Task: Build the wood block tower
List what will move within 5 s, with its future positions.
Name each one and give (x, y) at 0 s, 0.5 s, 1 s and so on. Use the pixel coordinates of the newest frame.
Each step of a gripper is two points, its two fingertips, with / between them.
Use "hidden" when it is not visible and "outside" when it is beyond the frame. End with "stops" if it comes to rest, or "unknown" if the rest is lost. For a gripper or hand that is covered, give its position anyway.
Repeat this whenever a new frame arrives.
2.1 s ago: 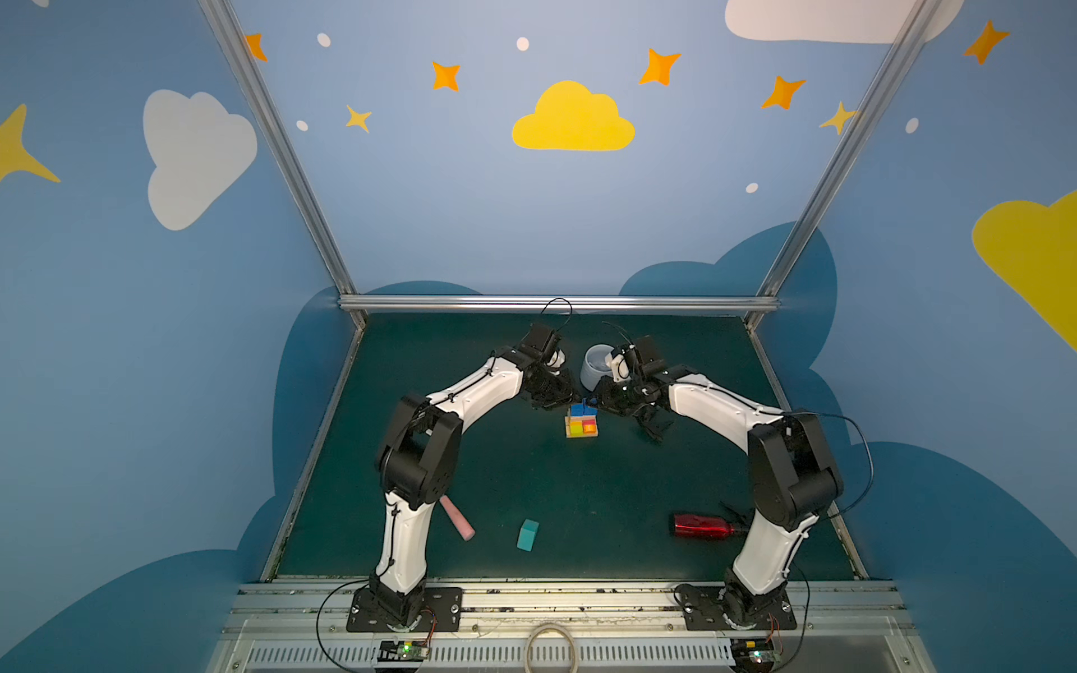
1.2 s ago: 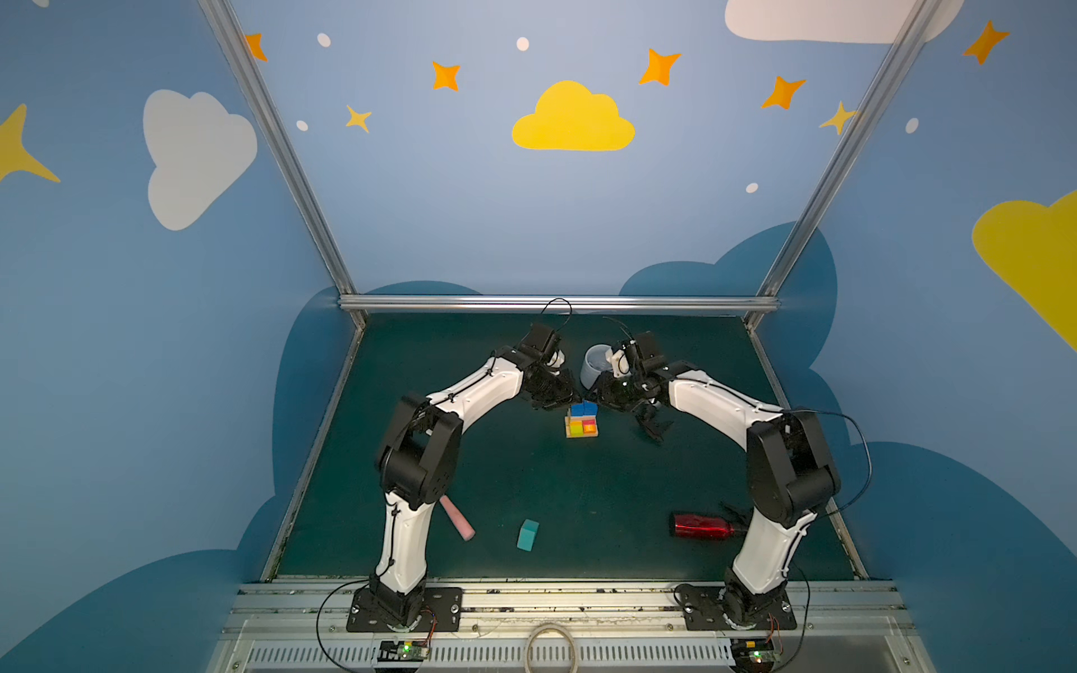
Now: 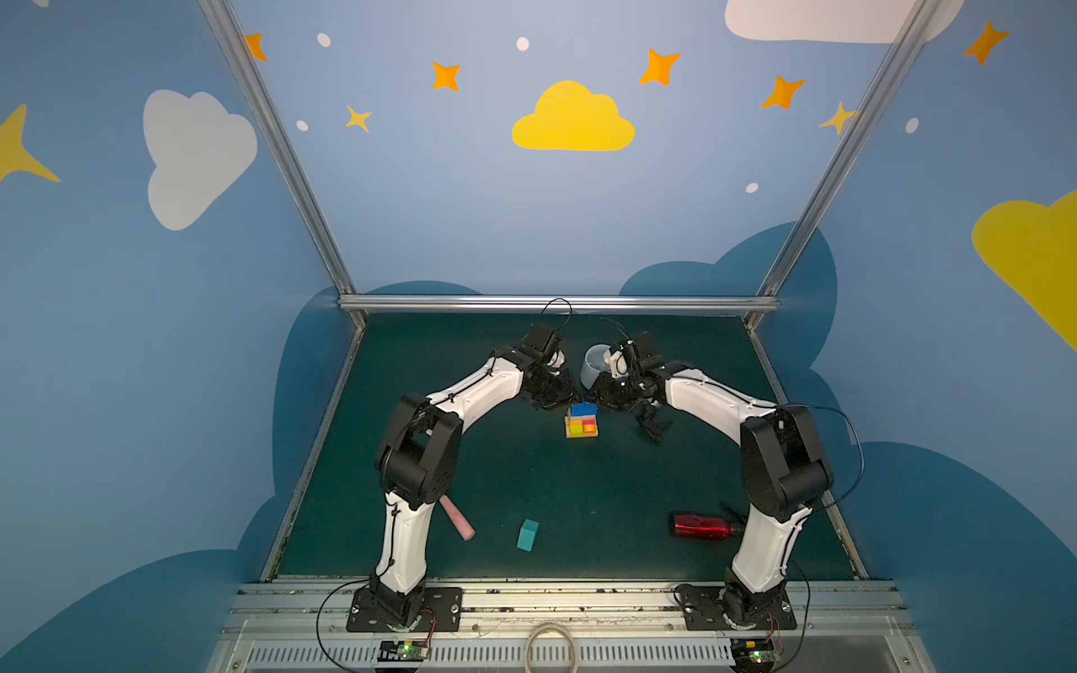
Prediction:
left gripper: (570, 407)/(579, 397) (570, 407)/(579, 397) (570, 407)/(579, 397) (570, 407)/(579, 397) (570, 408)/(579, 398) (570, 407)/(579, 397) (567, 401)/(575, 390) (550, 427)/(556, 413) (534, 499)/(538, 482) (538, 522)/(526, 511) (540, 538)/(518, 532)
right gripper: (594, 402)/(589, 394) (594, 402)/(589, 394) (594, 402)/(589, 394) (594, 402)/(589, 394) (594, 402)/(589, 394) (594, 401)/(589, 393) (596, 394)/(592, 384) (609, 389)/(607, 377) stops

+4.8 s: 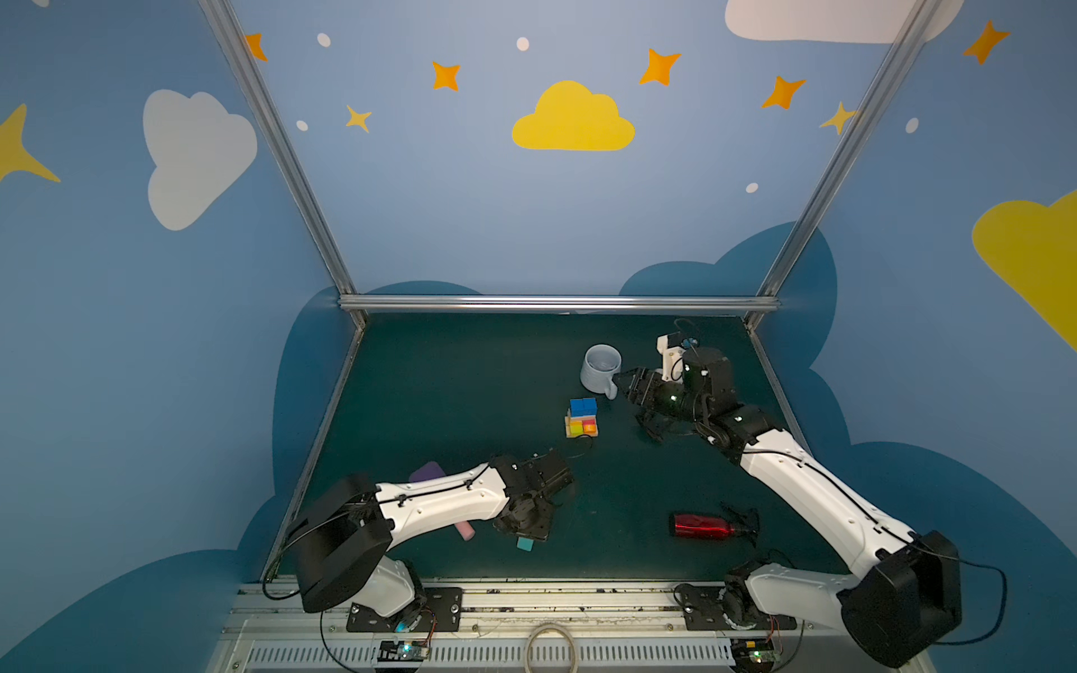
teal wooden block: (528, 535) (528, 535) (528, 535) (528, 534) (527, 533) hidden hidden hidden hidden (577, 402) (581, 403)
left gripper: (540, 537)/(518, 530) (540, 538)/(518, 532) (538, 538)/(518, 532) (536, 538)/(518, 533) (541, 528)/(524, 523) (556, 485)/(540, 480) (556, 435)/(547, 427) (563, 406)/(565, 396) (569, 401)/(575, 389) (574, 406)/(582, 395) (579, 408)/(582, 397)
right gripper: (619, 389)/(616, 375) (616, 389)/(613, 376) (614, 390)/(611, 377) (614, 390)/(611, 377) (614, 391)/(611, 377) (616, 393)/(612, 379) (625, 396)/(622, 381) (638, 400)/(636, 383) (644, 401)/(644, 383) stops

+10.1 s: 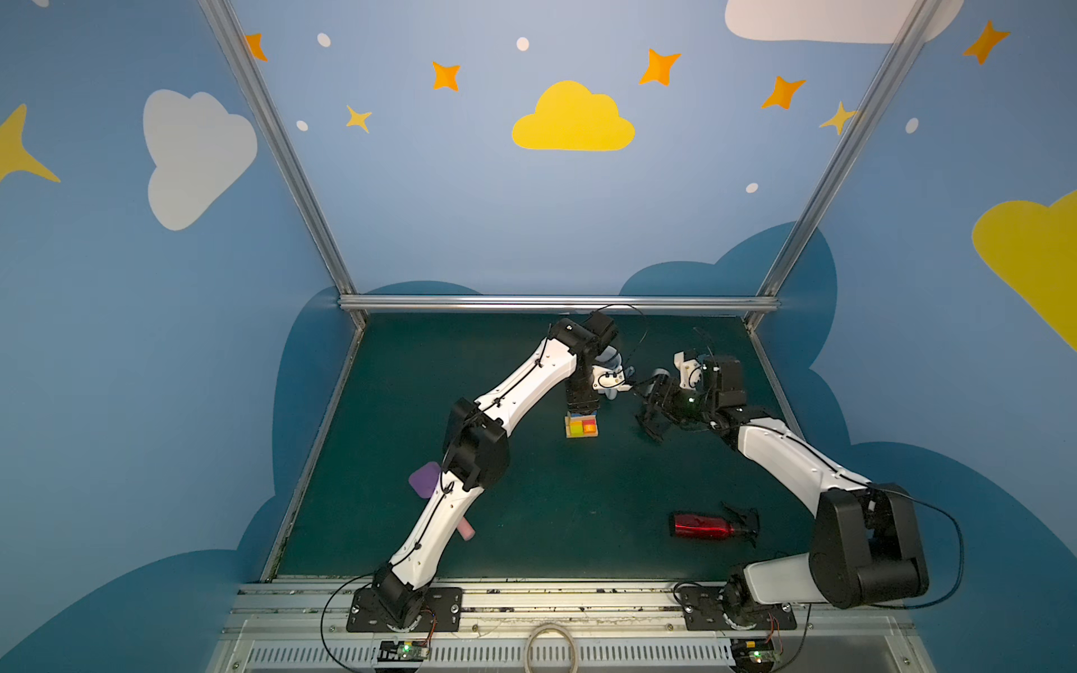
left gripper: (582, 414)/(582, 395) (584, 415)/(584, 395) (587, 412)/(587, 393) (587, 402)/(595, 387) (553, 366)/(567, 341) (486, 367)/(489, 333) (450, 409)/(451, 381) (450, 424)/(448, 399) (451, 434)/(451, 409) stops
right gripper: (638, 399)/(638, 384) (638, 399)/(638, 384) (638, 399)/(638, 384) (639, 399)/(639, 384) (650, 400)/(651, 382) (679, 400)/(682, 378) (680, 425)/(684, 403) (679, 433)/(679, 412) stops

